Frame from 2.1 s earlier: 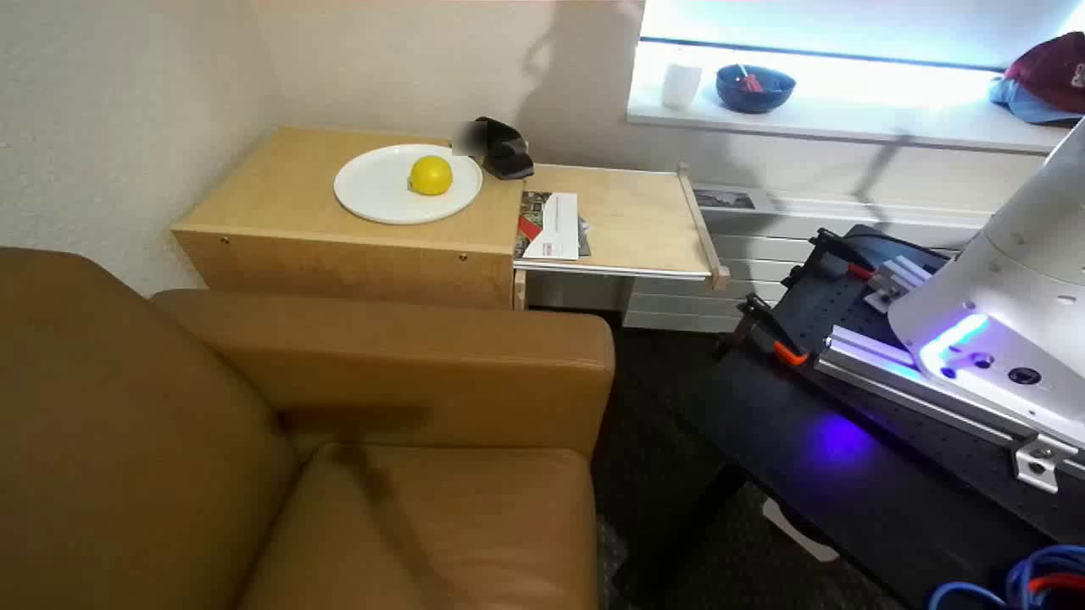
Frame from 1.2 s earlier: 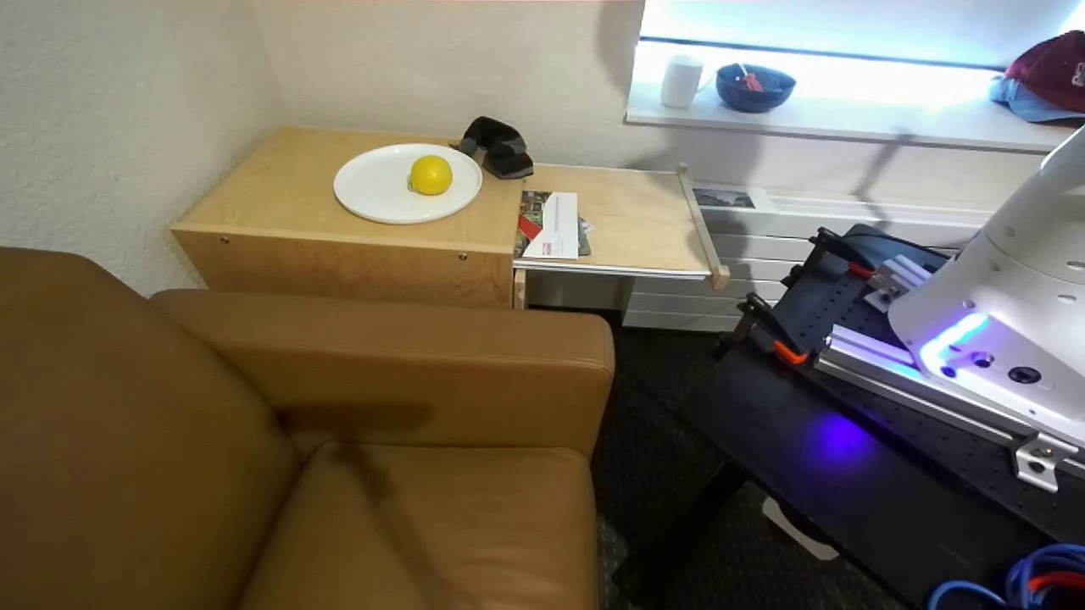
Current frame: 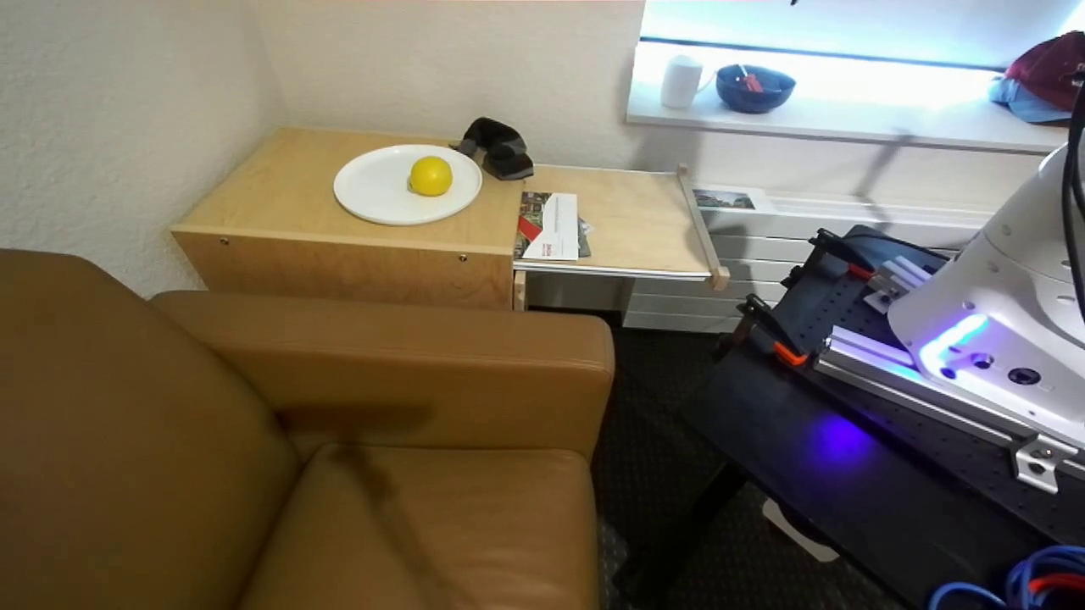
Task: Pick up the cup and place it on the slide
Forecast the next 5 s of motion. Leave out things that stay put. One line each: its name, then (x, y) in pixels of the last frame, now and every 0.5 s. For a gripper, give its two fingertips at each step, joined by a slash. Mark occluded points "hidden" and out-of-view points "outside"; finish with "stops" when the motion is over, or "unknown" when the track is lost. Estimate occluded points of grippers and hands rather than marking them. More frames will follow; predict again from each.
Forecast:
white cup: (681, 83) (681, 83) (681, 83) (681, 83) (681, 83) (681, 83) (681, 83) (681, 83) (679, 83) (686, 80) (710, 66)
gripper: (790, 3)/outside outside (721, 36)/(698, 12) (717, 43)/(695, 18) (712, 68)/(691, 46) (711, 82)/(693, 61) (709, 90)/(694, 68) (700, 85)/(689, 69) (691, 76)/(688, 71) (698, 75)/(697, 74) (726, 54)/(725, 53)

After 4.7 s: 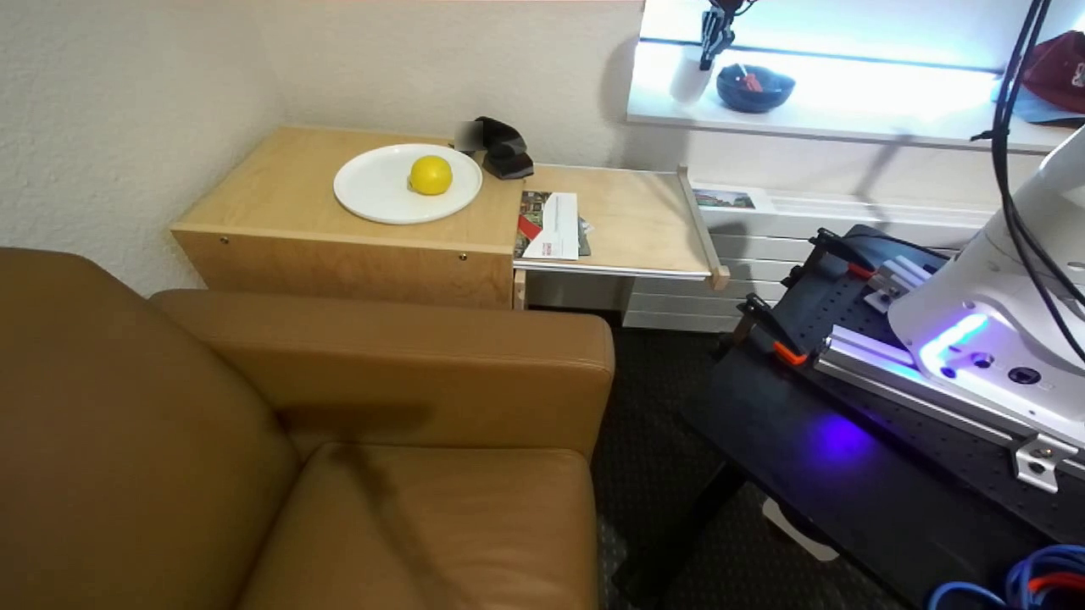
white cup: (690, 78) (728, 55) (744, 58) (745, 65) (712, 104) (653, 129) (643, 144) (633, 167) (619, 183) stops
gripper: (703, 69)/(703, 68) (751, 38)/(749, 37) (773, 43)/(771, 43) (774, 46)/(772, 46) (742, 81)/(740, 81) (679, 113)/(677, 113) (668, 136)/(665, 136) (665, 151)/(662, 151) (643, 172)/(640, 171) stops

